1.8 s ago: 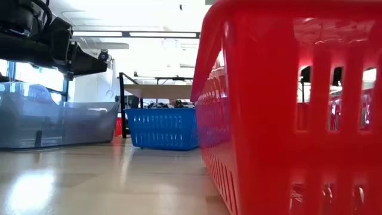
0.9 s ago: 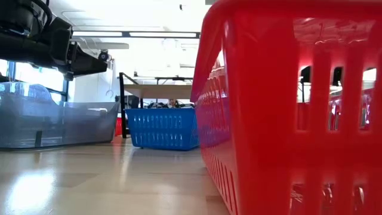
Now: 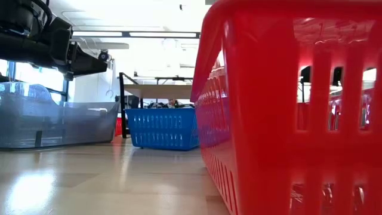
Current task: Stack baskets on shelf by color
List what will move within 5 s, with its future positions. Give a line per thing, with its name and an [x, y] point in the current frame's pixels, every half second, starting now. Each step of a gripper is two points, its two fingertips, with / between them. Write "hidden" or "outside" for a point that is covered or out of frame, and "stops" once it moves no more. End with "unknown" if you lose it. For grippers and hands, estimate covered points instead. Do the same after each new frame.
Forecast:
left gripper: [107, 69]/[107, 65] [107, 69]/[107, 65] [107, 69]/[107, 64] [107, 68]/[108, 61] [107, 63]/[108, 54] [102, 55]/[105, 46] [92, 52]/[98, 44] [80, 66]/[85, 60] [67, 84]/[70, 79] [54, 100]/[56, 97] [41, 108]/[45, 105]

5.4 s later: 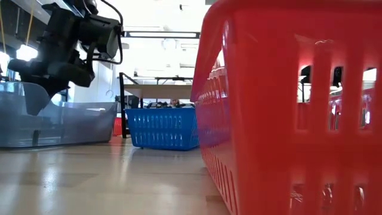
translucent gray bin: [51, 119] [51, 113] [82, 79] [129, 29] [153, 21] [152, 26] [153, 47] [153, 64] [150, 69] [152, 70] [153, 70]
left gripper: [32, 115]/[36, 112] [43, 107]/[46, 105] [74, 81]/[77, 78] [105, 34]/[108, 31] [132, 24]/[135, 23] [133, 27]/[136, 25] [135, 48]/[138, 46] [136, 63]/[139, 62] [136, 65]/[139, 65] [137, 62]/[141, 61] [138, 53]/[145, 52]

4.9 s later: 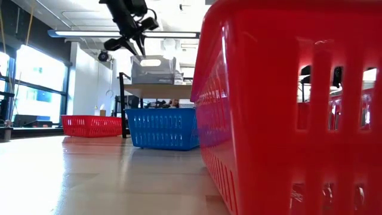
left gripper: [138, 57]/[144, 57] [141, 34]/[145, 32] [142, 32]/[146, 27] [144, 39]/[148, 35] [145, 37]/[149, 30] stops

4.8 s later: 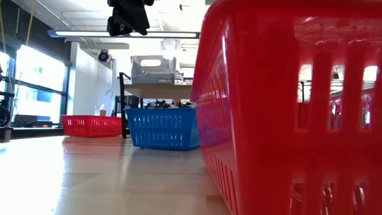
left gripper: [145, 35]/[149, 28] [145, 35]/[149, 28] [145, 35]/[149, 29] [145, 35]/[149, 29] [145, 35]/[149, 29] [145, 35]/[149, 29] [145, 35]/[149, 29] [145, 35]/[149, 29] [143, 30]/[147, 22] [136, 16]/[137, 6] [129, 10]/[135, 1]

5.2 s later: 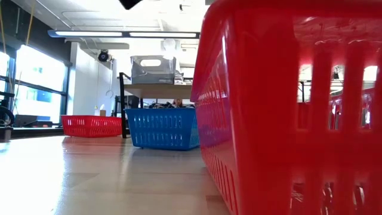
blue slotted basket: [166, 128] [166, 128] [166, 128] [167, 128] [174, 121] [185, 91] [192, 57] [195, 46] [195, 52] [194, 62] [194, 69]
left gripper: [127, 9]/[136, 1] [148, 56]/[155, 54] [145, 103]/[157, 102] [150, 120]/[158, 117] [160, 108]/[164, 105] [175, 68]/[178, 66] [187, 32]/[190, 29] [195, 26]/[198, 24] [194, 36]/[197, 35] [193, 50]/[196, 48] [193, 59]/[197, 58]

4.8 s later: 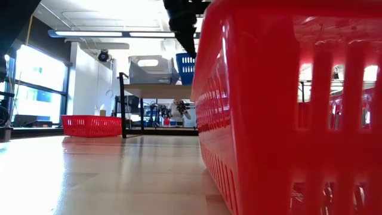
left gripper: [193, 58]/[196, 56] [193, 62]/[197, 60] [193, 66]/[197, 64] [193, 65]/[199, 63] outside outside outside [141, 9]/[144, 7] stops

